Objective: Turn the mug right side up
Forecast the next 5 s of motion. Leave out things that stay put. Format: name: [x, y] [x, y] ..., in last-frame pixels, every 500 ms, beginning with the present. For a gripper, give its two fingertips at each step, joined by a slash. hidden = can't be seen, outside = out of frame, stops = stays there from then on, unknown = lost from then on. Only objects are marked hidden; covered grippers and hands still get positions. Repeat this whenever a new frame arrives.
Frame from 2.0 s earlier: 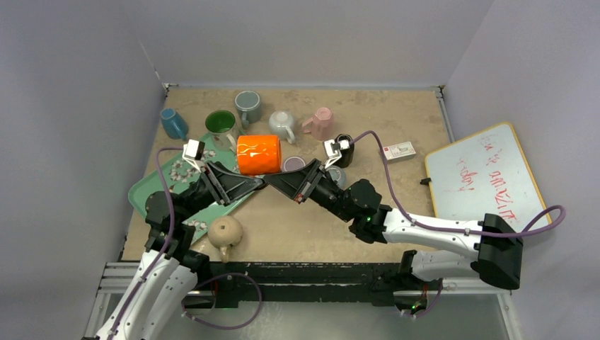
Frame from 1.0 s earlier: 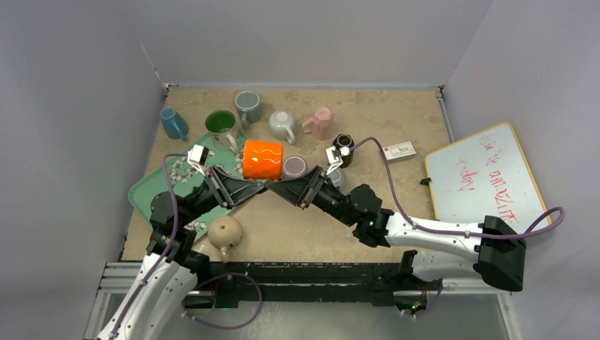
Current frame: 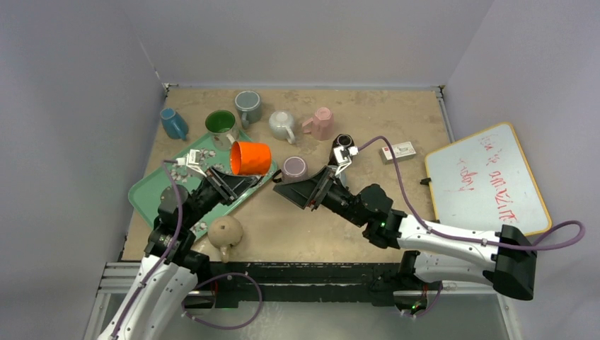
orange mug: [250, 159] [229, 152] [228, 159] [241, 172] [245, 168] hidden hidden hidden hidden hidden [252, 154]
robot's left gripper: [254, 178]/[255, 177] [230, 170]/[233, 168] [227, 173]/[230, 172] [238, 180]/[241, 179] [243, 174]/[246, 173] [248, 170]/[259, 167] [253, 166]/[264, 163] [258, 164]/[271, 161] [262, 161]/[275, 157] [254, 158]/[277, 152] [231, 179]/[257, 173]
robot's right gripper: [275, 186]/[280, 184] [293, 193]/[298, 189] [310, 195]/[316, 189] [312, 196]/[319, 190] [309, 196]/[317, 191] [308, 196]/[317, 191] [315, 195]/[323, 190] [314, 197]/[324, 193] [314, 203]/[328, 199] [319, 205]/[340, 209] [310, 211]/[332, 211]

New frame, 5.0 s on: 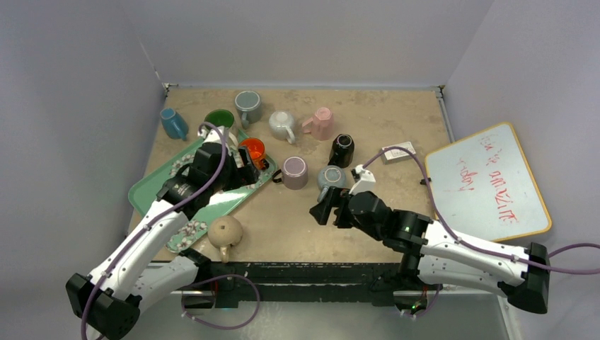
round beige mug: [225, 233] [225, 233] [227, 232] [246, 225] [265, 218] [270, 217] [274, 217] hidden hidden hidden hidden
robot's left gripper: [233, 178]/[258, 172] [206, 206]/[233, 192] [206, 232]/[232, 216] [231, 231]/[254, 215] [252, 223]/[275, 207] [256, 217]/[279, 202] [250, 207]/[275, 199] [205, 192]/[231, 184] [197, 199]/[222, 190] [194, 201]/[218, 192] [192, 203]/[216, 193]
robot's right gripper: [311, 210]/[334, 210] [297, 216]/[320, 214] [297, 213]/[319, 212] [304, 212]/[325, 212] [299, 218]/[320, 218] [287, 221]/[309, 219] [271, 231]/[291, 228] [262, 231]/[282, 229] [270, 233]/[282, 231] [278, 237]/[287, 235] [276, 233]/[287, 231]

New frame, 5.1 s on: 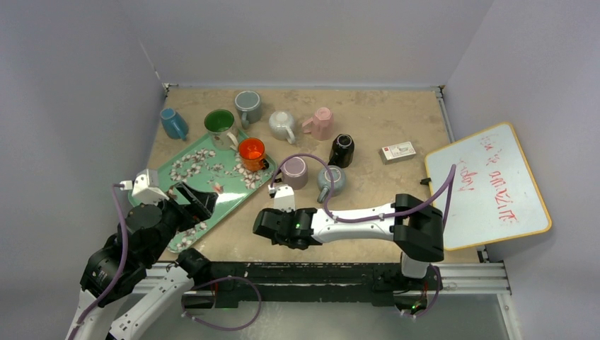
round beige mug: hidden hidden hidden hidden [285, 210] [287, 202] [283, 195] [279, 187] [276, 183] [274, 180] [273, 179]
robot's left gripper: [192, 203]/[216, 193] [192, 203]/[216, 193] [196, 203]/[220, 193] [199, 202]/[222, 193] [211, 206]/[233, 199] [232, 210]/[249, 206] [261, 209]/[269, 213] [273, 211]/[277, 215] [279, 212]/[280, 213] stops
robot's right gripper: [276, 232]/[286, 229] [277, 230]/[285, 228] [279, 228]/[285, 227] [281, 227]/[285, 226] [286, 227]/[290, 226] [291, 217]/[295, 217] [285, 205]/[287, 205] [280, 206]/[282, 206] [276, 206]/[277, 205] stops

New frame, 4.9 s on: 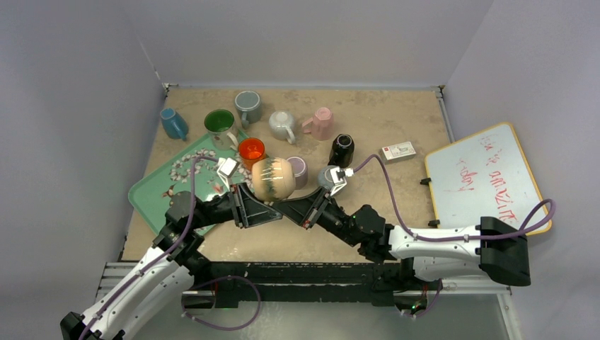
round beige mug: [274, 179] [273, 180] [273, 185] [265, 191] [257, 211] [248, 217] [241, 210] hidden hidden hidden hidden
robot's left gripper: [282, 212]/[282, 213] [282, 213]/[281, 213] [281, 216]/[281, 216] [275, 219]/[275, 218] [261, 223]/[264, 221] [236, 216]/[239, 214] [230, 203]/[234, 201] [204, 182]/[208, 180] [181, 165]/[184, 162] [187, 172]/[190, 169] [191, 181]/[194, 178]
robot's right gripper: [273, 203]/[274, 203] [272, 204]/[273, 203] [277, 207]/[280, 206] [282, 206]/[290, 205] [288, 206]/[299, 206] [296, 203]/[305, 204] [299, 204]/[309, 205] [301, 204]/[310, 205] [315, 205]/[322, 206] [322, 206]/[329, 207] [321, 207]/[329, 208]

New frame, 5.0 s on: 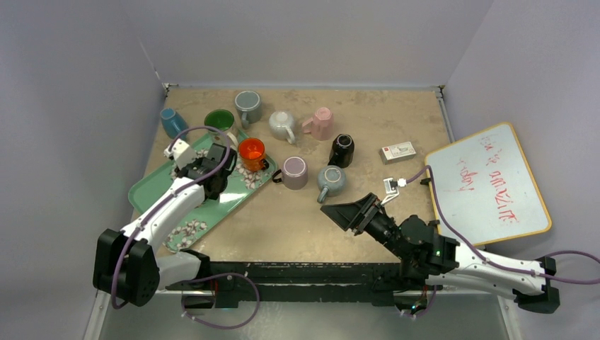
round beige mug: hidden hidden hidden [201, 165] [203, 155] [202, 150] [202, 149] hidden hidden hidden hidden
robot's left gripper: [191, 181]/[194, 178] [201, 196]/[207, 191] [208, 198]/[213, 194] [210, 177]/[213, 175] [213, 164]/[216, 162] [210, 160]/[212, 157] [209, 161]/[216, 155] [208, 157]/[213, 153] [210, 154]/[216, 149] [209, 158]/[227, 141] [228, 161]/[249, 159]
robot's right gripper: [321, 207]/[329, 208] [325, 209]/[333, 209] [329, 210]/[337, 211] [331, 210]/[340, 211] [335, 209]/[345, 211] [335, 209]/[346, 210] [334, 209]/[346, 211] [331, 210]/[344, 212] [323, 211]/[338, 213] [323, 210]/[344, 214] [324, 196]/[341, 198]

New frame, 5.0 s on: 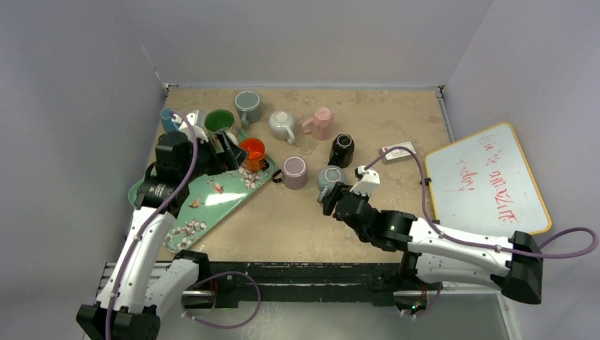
round blue-gray mug: [331, 180] [331, 180] [331, 180] [331, 180] [332, 182] hidden hidden [320, 211] stops
robot's left gripper: [226, 157]/[247, 153] [232, 177]/[252, 178] [230, 178]/[251, 179] stops
robot's right gripper: [324, 197]/[342, 200] [313, 185]/[328, 190] [314, 189]/[327, 194] [322, 193]/[330, 195] [328, 199]/[333, 200] [325, 200]/[337, 199] [330, 200]/[333, 200] [328, 215]/[332, 214] [326, 225]/[334, 222] stops

